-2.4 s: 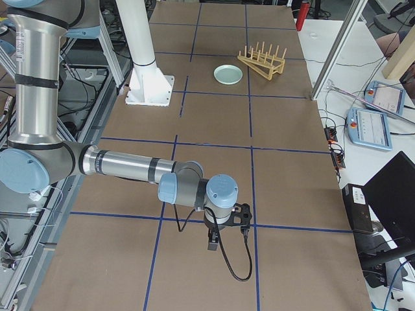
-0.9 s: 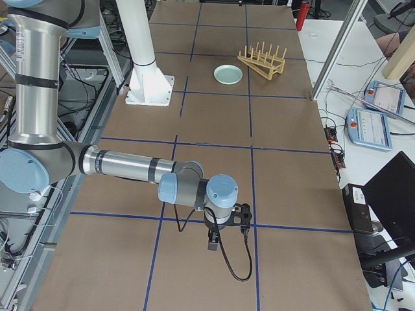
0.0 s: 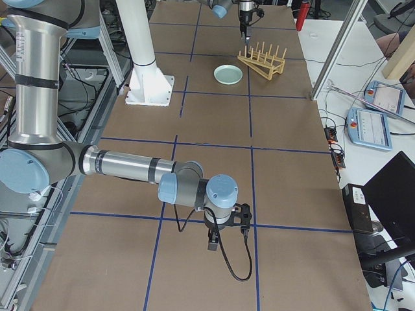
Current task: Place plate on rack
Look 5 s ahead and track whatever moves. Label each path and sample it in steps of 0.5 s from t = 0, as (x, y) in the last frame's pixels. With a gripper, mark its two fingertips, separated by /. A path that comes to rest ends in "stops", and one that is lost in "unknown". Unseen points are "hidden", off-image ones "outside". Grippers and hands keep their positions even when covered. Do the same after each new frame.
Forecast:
pale green plate: (228, 75) (228, 75) (228, 75) (228, 75) (228, 75) (229, 75) (230, 74) (247, 59) (262, 46) (274, 35) (276, 33)
robot's left gripper: (242, 43)/(245, 47) (241, 66)/(244, 74) (233, 77)/(235, 86) (229, 81)/(230, 90) (227, 84)/(228, 90) (227, 86)/(227, 87) (231, 82)/(231, 82) (248, 62)/(248, 62) (265, 35)/(265, 34) (275, 26)/(276, 26) (277, 24)/(277, 24)

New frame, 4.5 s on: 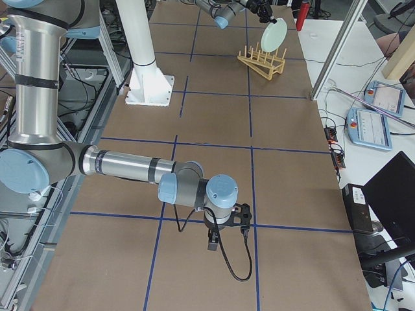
pale green plate: (274, 35) (276, 33) (278, 33) (279, 33) (281, 35) (280, 38) (278, 43) (275, 47) (275, 48) stops
robot's left gripper: (275, 26)/(275, 26) (277, 24)/(277, 24) (278, 25)/(278, 24) (280, 25)/(281, 25) (282, 26)/(282, 26) (283, 29)/(283, 29) (279, 35)/(280, 35) (277, 40)/(277, 40) (276, 42)/(276, 42) (275, 43)/(278, 38) (278, 33)/(282, 29)

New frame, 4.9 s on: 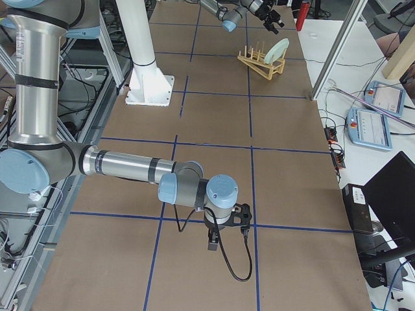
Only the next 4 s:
robot's left gripper: (277, 36)/(282, 30) (273, 17)/(276, 21) outside outside outside outside stops

